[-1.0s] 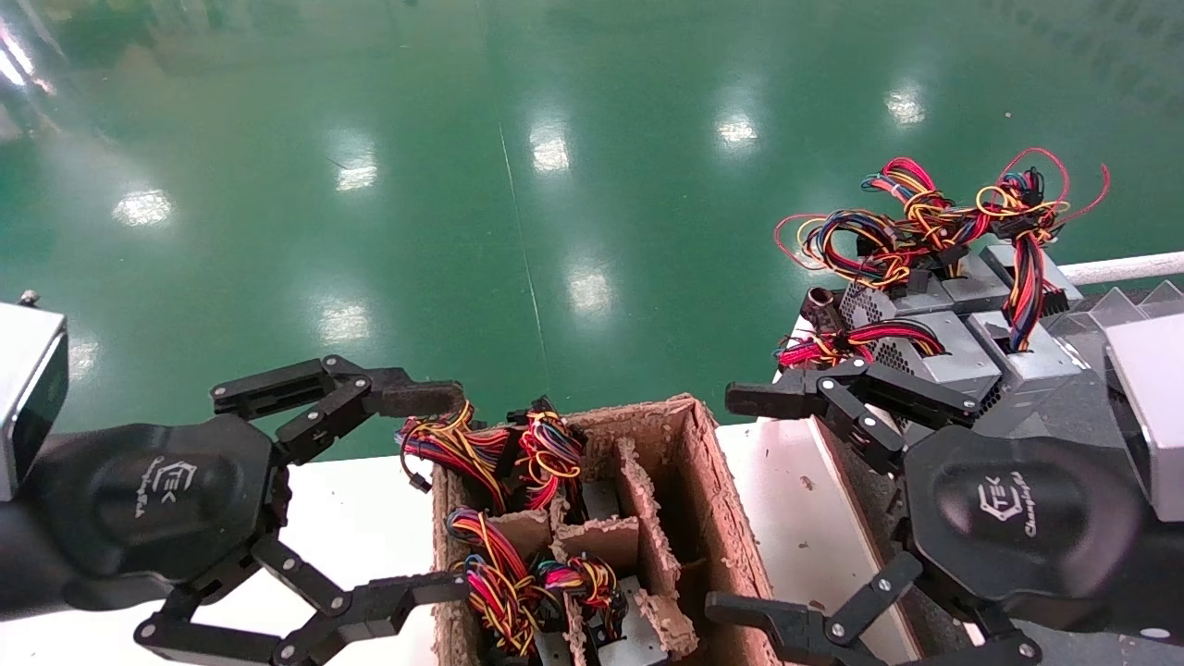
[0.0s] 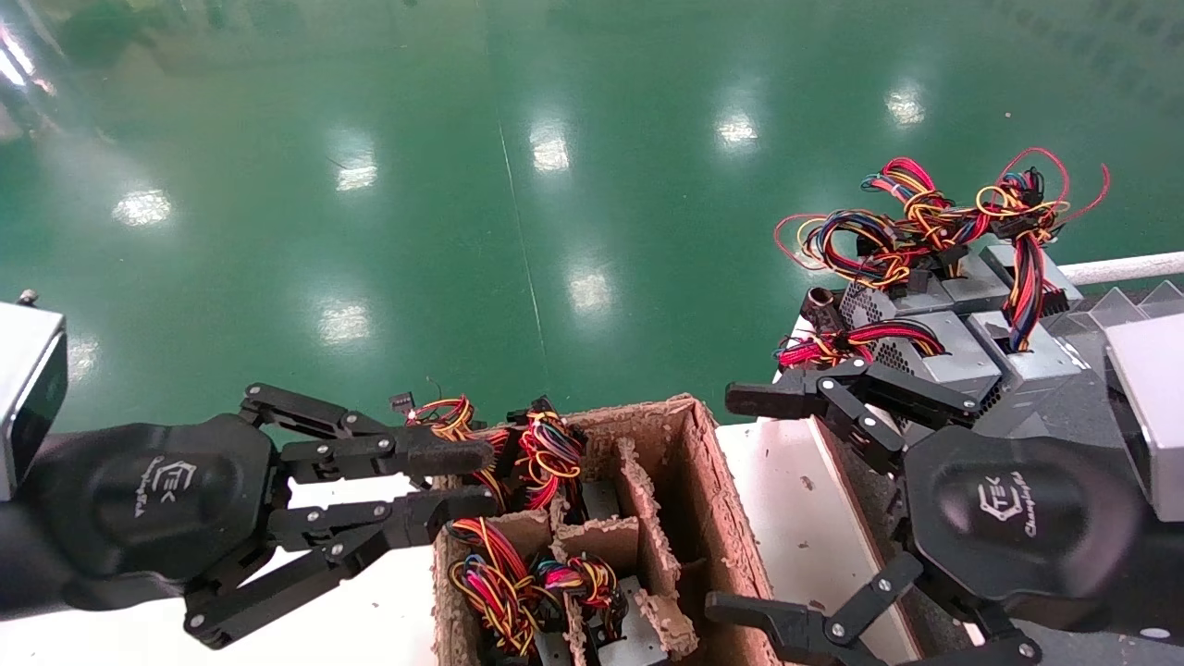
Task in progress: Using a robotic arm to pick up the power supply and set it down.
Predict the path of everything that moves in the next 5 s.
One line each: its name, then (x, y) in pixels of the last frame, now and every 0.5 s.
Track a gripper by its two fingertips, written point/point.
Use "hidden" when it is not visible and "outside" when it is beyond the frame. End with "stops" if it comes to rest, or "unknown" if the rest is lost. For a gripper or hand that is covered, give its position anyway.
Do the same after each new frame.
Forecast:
gray power supply with colored cables: (616, 631) (616, 631) (616, 631) (616, 631) (616, 631) (616, 631) (618, 620) (625, 592) (631, 564) (734, 359) (1062, 122)
robot's left gripper: (489, 514)/(489, 450) (492, 488)/(492, 473) (492, 494)/(492, 467) (484, 531)/(484, 436) (464, 576)/(467, 405) (450, 597)/(456, 392) stops
robot's right gripper: (715, 604)/(725, 437) (715, 603)/(725, 437) (683, 597)/(701, 459) (606, 636)/(631, 528) (570, 648)/(594, 551) (566, 622)/(583, 560) (566, 590)/(573, 565) (569, 568)/(575, 549) (600, 475)/(607, 456) (783, 185)/(794, 164) outside

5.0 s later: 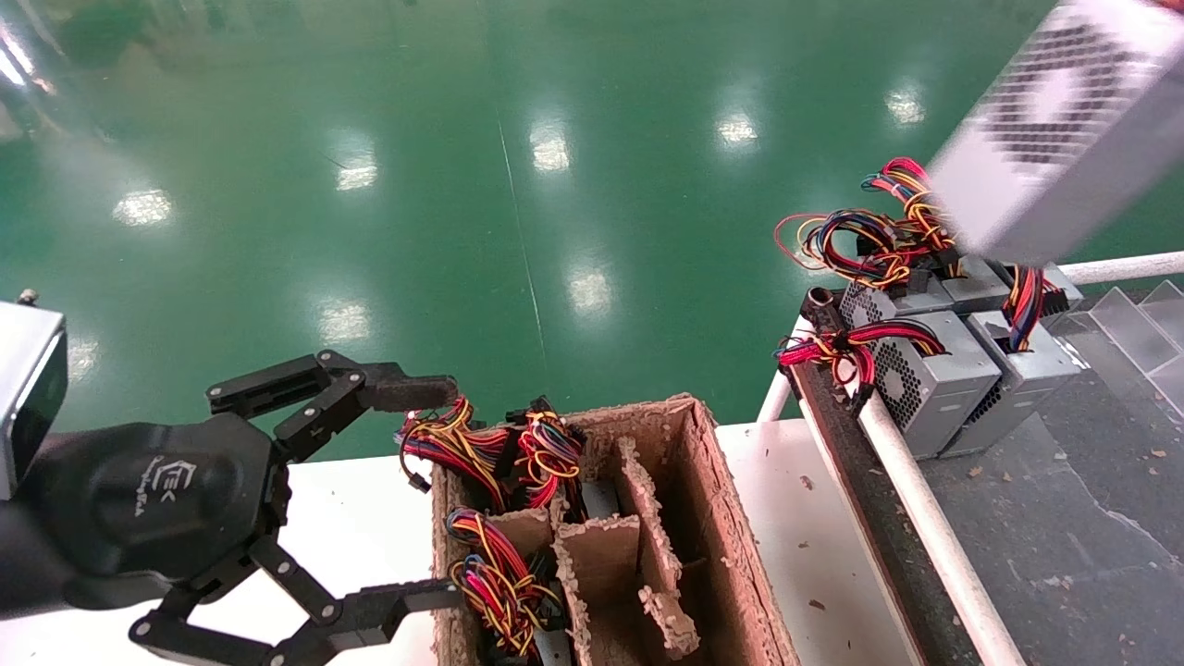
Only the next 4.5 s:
gray power supply with colored cables: (1062, 122) (1116, 254) (1150, 362) (1100, 370) (1069, 359) (1068, 370) stops
robot's right gripper: outside outside outside (1150, 224)/(1166, 210) (1065, 235)/(1078, 223) (1059, 243)/(1077, 226) (1054, 245)/(1095, 206) (969, 284)/(1020, 220) (874, 345)/(918, 263) (793, 427)/(824, 324)

